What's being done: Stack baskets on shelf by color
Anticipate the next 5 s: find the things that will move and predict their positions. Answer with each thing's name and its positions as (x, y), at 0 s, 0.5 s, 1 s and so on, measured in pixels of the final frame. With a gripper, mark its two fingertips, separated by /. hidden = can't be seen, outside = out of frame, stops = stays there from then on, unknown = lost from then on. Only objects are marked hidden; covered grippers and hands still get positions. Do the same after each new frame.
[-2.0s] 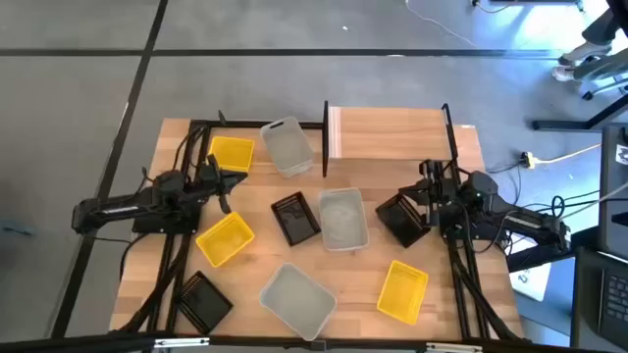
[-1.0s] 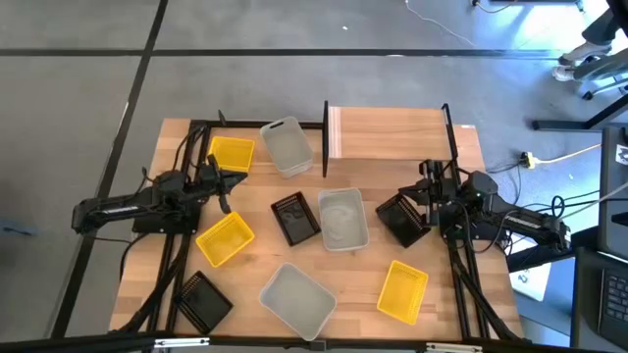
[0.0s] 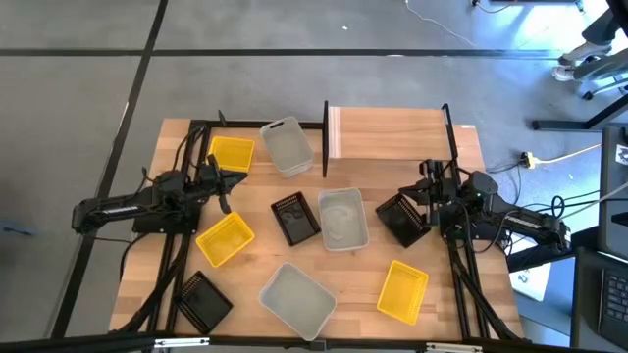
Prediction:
gray plastic basket: (342, 219) (342, 219) (342, 219) (342, 219) (342, 219) (342, 219) (342, 219) (346, 222) (351, 226) (355, 230) (353, 221)
robot's right gripper: (400, 189)/(400, 189) (415, 173)/(415, 173) (409, 143)/(409, 143) (406, 167)/(406, 167) (395, 184)/(396, 183) (370, 194)/(375, 192) (359, 202)/(364, 199) (357, 205)/(362, 202) (358, 207)/(362, 204) (357, 208)/(357, 208) (357, 190)/(357, 190)

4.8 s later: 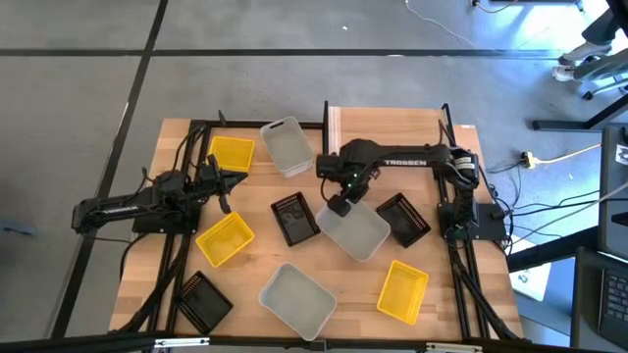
gray plastic basket: (353, 228) (353, 209) (373, 153) (416, 137) (430, 133) stops
robot's right gripper: (353, 202)/(354, 201) (356, 177)/(356, 177) (391, 127)/(391, 127) (438, 119)/(438, 119) (451, 118)/(451, 118) (452, 119)/(452, 119) (451, 117)/(455, 117) (434, 128)/(434, 127) (420, 189)/(420, 189) (418, 175)/(418, 175) (424, 162)/(424, 162)

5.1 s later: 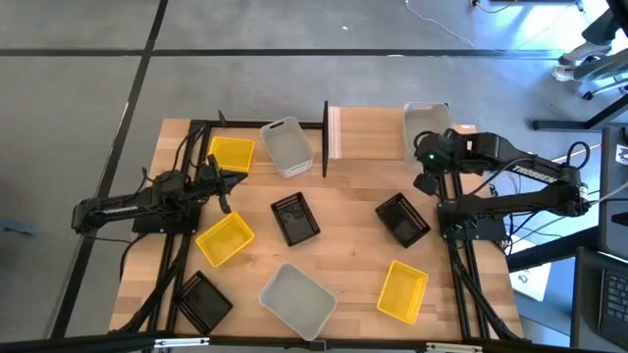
robot's left gripper: (248, 175)/(248, 175) (248, 175)/(248, 175) (248, 175)/(248, 175) (237, 161)/(237, 161) (234, 175)/(234, 175) (242, 190)/(242, 190) (248, 191)/(248, 191) (254, 195)/(254, 195) (263, 186)/(265, 189) (273, 194)/(276, 196) (280, 197)/(282, 199)
robot's right gripper: (424, 160)/(424, 160) (415, 164)/(415, 164) (402, 163)/(402, 163) (395, 167)/(395, 167) (394, 173)/(394, 173) stops

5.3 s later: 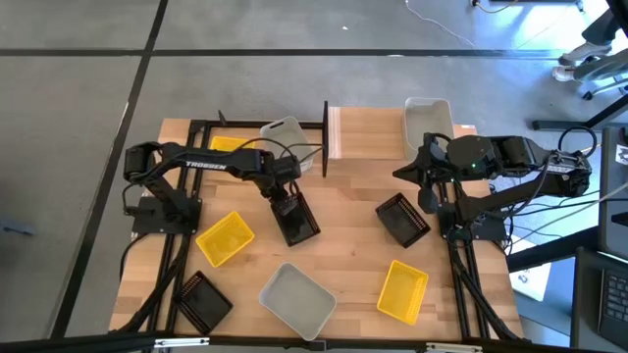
black plastic basket: (295, 219) (295, 219) (295, 219) (297, 216) (303, 190) (312, 155) (318, 143) (322, 141) (327, 142) stops
robot's left gripper: (280, 197)/(282, 200) (280, 198)/(283, 201) (283, 201)/(285, 204) (286, 202)/(286, 202) (292, 172)/(292, 172) (291, 132)/(291, 132) (298, 125)/(298, 125) (300, 124)/(300, 124) (308, 127)/(308, 127) stops
robot's right gripper: (393, 175)/(393, 175) (393, 175)/(393, 175) (393, 175)/(393, 175) (393, 175)/(393, 175) (386, 170)/(386, 168) (354, 160)/(357, 151) (334, 145)/(339, 137) (334, 142)/(340, 134) (339, 138)/(344, 131) (342, 133)/(343, 132) (342, 132)/(342, 132)

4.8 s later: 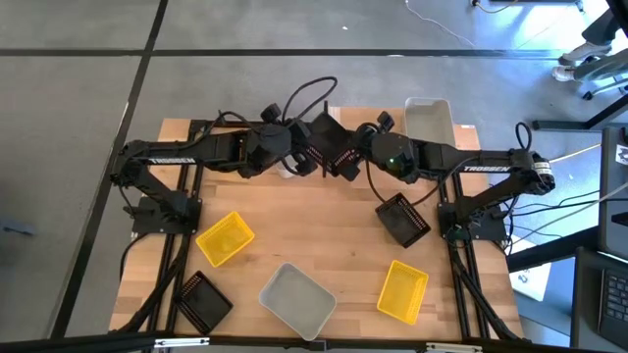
black plastic basket: (330, 143) (330, 143) (331, 141) (332, 138) (353, 123) (374, 118) (381, 122) (382, 124) stops
robot's left gripper: (311, 125)/(313, 128) (311, 124)/(313, 129) (304, 120)/(307, 124) (309, 127)/(312, 132) (303, 127)/(306, 132) (294, 117)/(297, 122) (291, 119)/(294, 124) (291, 120)/(294, 124) (291, 120)/(294, 124) (291, 120)/(294, 125) (285, 120)/(288, 125)
robot's right gripper: (343, 132)/(343, 132) (343, 132)/(343, 132) (345, 131)/(345, 131) (347, 129)/(347, 129) (372, 118)/(372, 118) (391, 120)/(391, 120) (396, 126)/(396, 126) (397, 129)/(397, 129) (394, 131)/(398, 131) (395, 120)/(398, 119) (350, 128)/(353, 127)

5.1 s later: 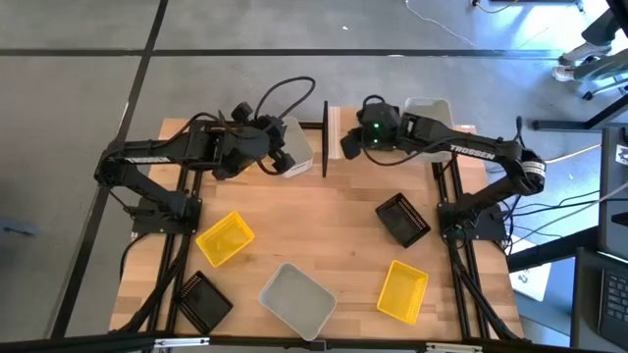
robot's left gripper: (284, 120)/(287, 124) (284, 120)/(287, 125) (284, 120)/(287, 125) (284, 120)/(287, 125) (272, 152)/(275, 155) (239, 190)/(243, 193) (238, 213)/(242, 216) (226, 215)/(229, 218) stops
robot's right gripper: (348, 133)/(351, 131) (354, 135)/(356, 134) (358, 134)/(361, 133) (360, 134)/(363, 133) (355, 133)/(358, 131) (349, 167)/(349, 164) stops

